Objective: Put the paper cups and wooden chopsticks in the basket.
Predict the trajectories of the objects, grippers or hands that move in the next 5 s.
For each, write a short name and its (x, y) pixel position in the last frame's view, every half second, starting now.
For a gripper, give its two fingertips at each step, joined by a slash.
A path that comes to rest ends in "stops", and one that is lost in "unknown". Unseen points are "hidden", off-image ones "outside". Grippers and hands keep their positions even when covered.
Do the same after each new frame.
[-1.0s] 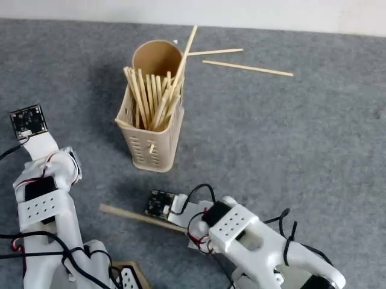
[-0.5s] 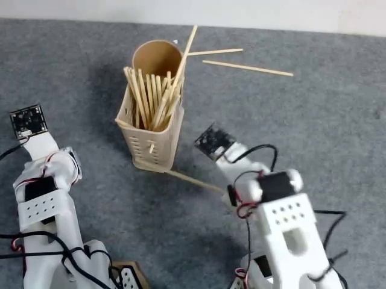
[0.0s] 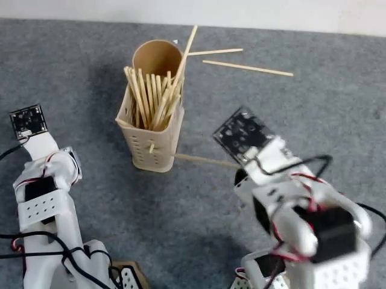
wooden chopstick: (193, 158) (263, 96) (214, 93) (182, 97) (177, 112) (171, 127) (168, 129) (165, 129) (162, 128) (145, 126) (145, 126)
left gripper: (65, 169)/(71, 167) (65, 169)/(71, 167) (65, 169)/(71, 167) (65, 169)/(71, 167) (65, 169)/(71, 167) (65, 169)/(71, 167) (66, 169)/(72, 167) (67, 169)/(74, 167) (69, 169)/(75, 167) (69, 169)/(75, 167) (45, 136)/(53, 136)
right gripper: (237, 172)/(242, 166) (265, 111)/(275, 102) (226, 106)/(235, 99) (200, 109)/(208, 103) (194, 123)/(201, 117) (188, 137)/(195, 131) (190, 145)/(201, 134) (193, 152)/(209, 134) (197, 159)/(218, 134) (147, 84)/(185, 51) (277, 53)/(326, 47)

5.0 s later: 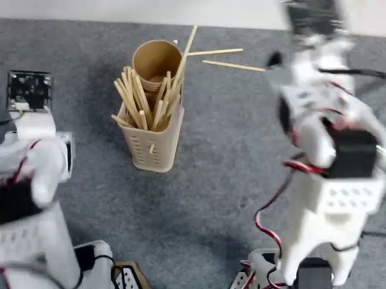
wooden chopstick: (145, 126) (147, 126) (150, 126) stops
left gripper: (45, 136)/(53, 136) (58, 117)/(72, 118) (72, 99)/(92, 101) (86, 80)/(111, 83) (46, 146)/(54, 145) (56, 155)/(64, 153) (67, 163)/(74, 162) (75, 170)/(81, 169) (77, 169)/(83, 168) (86, 168)/(93, 168) (113, 184)/(120, 185)
right gripper: (277, 53)/(326, 47) (271, 97)/(318, 90) (266, 141)/(310, 133) (261, 185)/(302, 176) (283, 140)/(323, 134) (272, 125)/(305, 118) (261, 110)/(287, 103) (258, 93)/(279, 86) (286, 73)/(308, 69) (303, 83)/(335, 79) (264, 191)/(296, 188)

